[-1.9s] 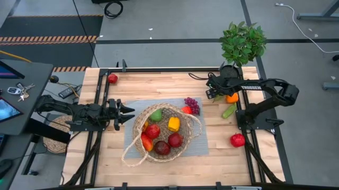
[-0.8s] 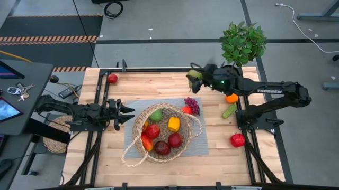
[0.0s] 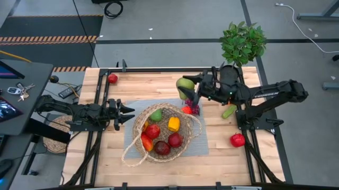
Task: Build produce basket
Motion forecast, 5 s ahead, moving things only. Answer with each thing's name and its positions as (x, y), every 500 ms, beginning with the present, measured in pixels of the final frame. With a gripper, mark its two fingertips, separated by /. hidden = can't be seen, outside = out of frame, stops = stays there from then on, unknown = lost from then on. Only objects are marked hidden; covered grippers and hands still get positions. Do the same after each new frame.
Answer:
green pear: (185, 88) (180, 94) (175, 100) (160, 109) (155, 124) (159, 130) (162, 132) (164, 132) stops
robot's right gripper: (178, 86)/(182, 77) (179, 94)/(182, 83) (171, 102)/(173, 89) (150, 114)/(152, 100) (151, 133)/(148, 120) (155, 140)/(151, 128) (155, 138)/(152, 123) (154, 132)/(153, 116) (175, 117)/(177, 100) (199, 119)/(203, 103) (209, 128)/(215, 114)

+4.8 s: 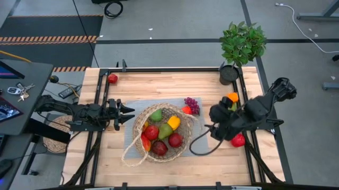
orange bell pepper: (232, 98) (232, 98) (232, 98) (232, 98) (232, 98) (231, 98) (228, 98) (218, 92) (204, 87) (190, 89) (178, 94)
robot's right gripper: (205, 125)/(211, 110) (214, 129)/(220, 117) (221, 116)/(231, 107) (223, 103)/(235, 98) (225, 99)/(236, 94) (225, 101)/(236, 95) (225, 101)/(233, 96) (212, 95)/(220, 89) (196, 82)/(203, 74) (177, 88)/(181, 77) (177, 99)/(178, 84)

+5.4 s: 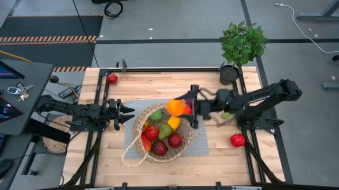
orange bell pepper: (175, 107) (161, 112) (157, 114) (159, 112) (167, 103) (170, 106) (168, 116) (164, 127) (161, 135) (165, 136) (165, 139)
robot's right gripper: (174, 115)/(174, 100) (159, 119)/(159, 111) (155, 120)/(155, 113) (154, 122)/(156, 108) (165, 107)/(168, 92) (171, 110)/(168, 98) (159, 120)/(160, 107) (148, 137)/(152, 124) (158, 138)/(163, 127) (162, 139)/(165, 126) (162, 135)/(167, 122)

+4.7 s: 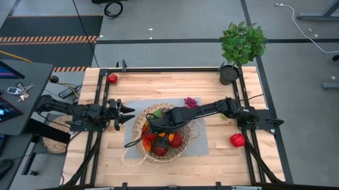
robot's right gripper: (162, 139)/(166, 125) (161, 134)/(167, 120) (160, 133)/(166, 118) (174, 121)/(182, 106) (191, 116)/(201, 103) (211, 120)/(223, 111) (216, 123)/(228, 115) (228, 122)/(235, 110) (242, 133)/(244, 121) (229, 125)/(229, 112) (231, 117)/(228, 104)

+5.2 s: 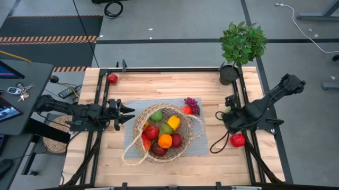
light green cucumber: (229, 111) (229, 111) (229, 111) (229, 111) (229, 112) hidden hidden hidden (194, 94) (184, 100) (162, 111)
robot's right gripper: (230, 117)/(226, 105) (229, 121)/(223, 111) (231, 118)/(223, 109) (232, 118)/(226, 111) (227, 115)/(225, 112) (223, 121)/(221, 117) (223, 128)/(221, 124) (212, 114)/(213, 109) (196, 101)/(199, 94) (183, 104)/(184, 97) (162, 116)/(163, 108)

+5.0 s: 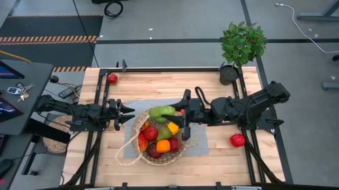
light green cucumber: (162, 111) (155, 114) (157, 129) (156, 135) hidden (157, 136) (157, 140) (153, 145) (151, 145) (150, 150) (151, 150)
robot's right gripper: (162, 116)/(163, 108) (155, 118)/(156, 111) (157, 134)/(157, 128) (153, 142)/(153, 135) (154, 140)/(155, 134) (154, 138)/(157, 133) (153, 140)/(158, 137) (150, 140)/(155, 140) (149, 139)/(154, 138) (149, 137)/(159, 138) (147, 136)/(159, 138)

